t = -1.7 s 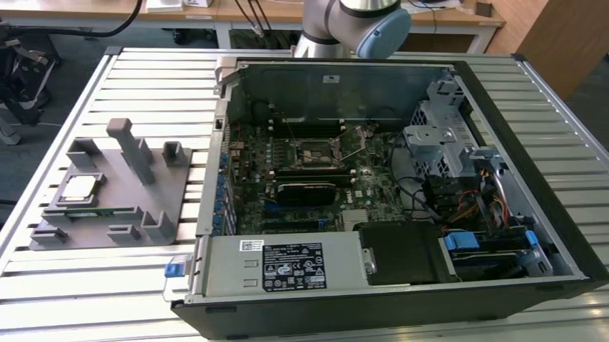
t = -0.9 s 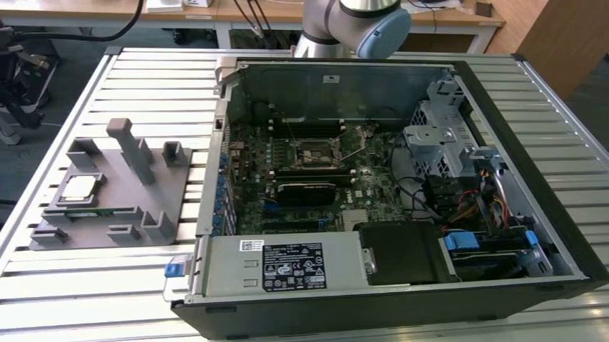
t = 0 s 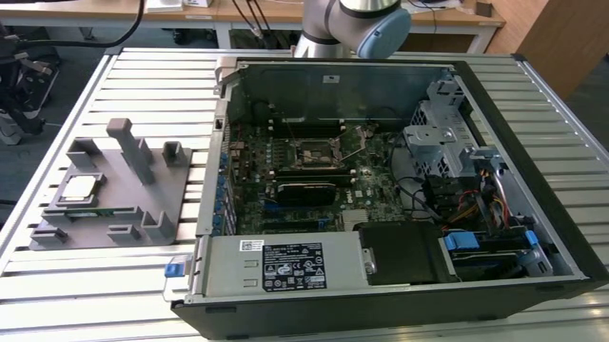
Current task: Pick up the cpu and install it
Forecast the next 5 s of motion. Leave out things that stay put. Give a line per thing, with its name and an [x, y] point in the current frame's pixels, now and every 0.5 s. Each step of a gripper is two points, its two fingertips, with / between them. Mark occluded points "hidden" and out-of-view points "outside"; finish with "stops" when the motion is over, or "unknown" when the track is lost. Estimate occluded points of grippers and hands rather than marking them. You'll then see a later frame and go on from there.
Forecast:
gripper: [44, 138]/[44, 138] [46, 140]/[45, 140] [47, 141]/[47, 141] [49, 143]/[48, 143] [51, 146]/[50, 146] [53, 148]/[52, 148] [54, 152]/[54, 152] [54, 155]/[53, 155] [61, 157]/[48, 158] [69, 157]/[42, 160] [75, 159]/[36, 163]

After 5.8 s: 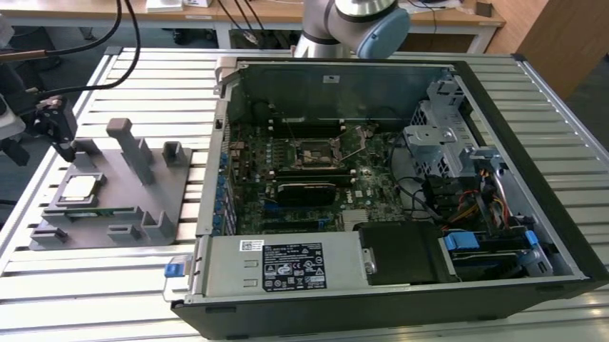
gripper: [75, 164]/[36, 168] [78, 166]/[40, 170] [80, 168]/[42, 172] [80, 170]/[42, 174] [81, 171]/[44, 176] [83, 173]/[46, 178] [83, 175]/[46, 179] [83, 176]/[47, 181] [84, 179]/[47, 183] [86, 180]/[50, 184] [87, 181]/[52, 186]

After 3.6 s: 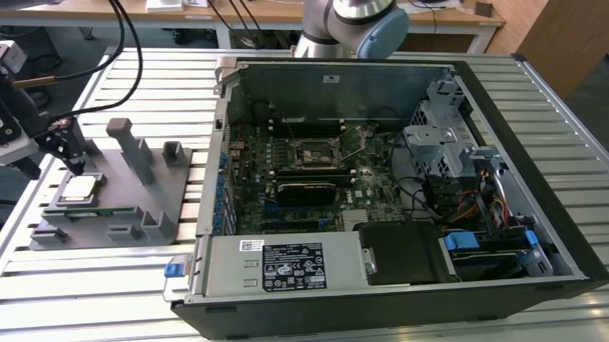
gripper: [83, 177]/[47, 181] [84, 179]/[48, 183] [86, 180]/[50, 185] [87, 181]/[52, 186] [88, 182]/[53, 187] [90, 184]/[54, 188] [92, 184]/[58, 188] [95, 186]/[61, 189] [96, 188]/[62, 191] stops

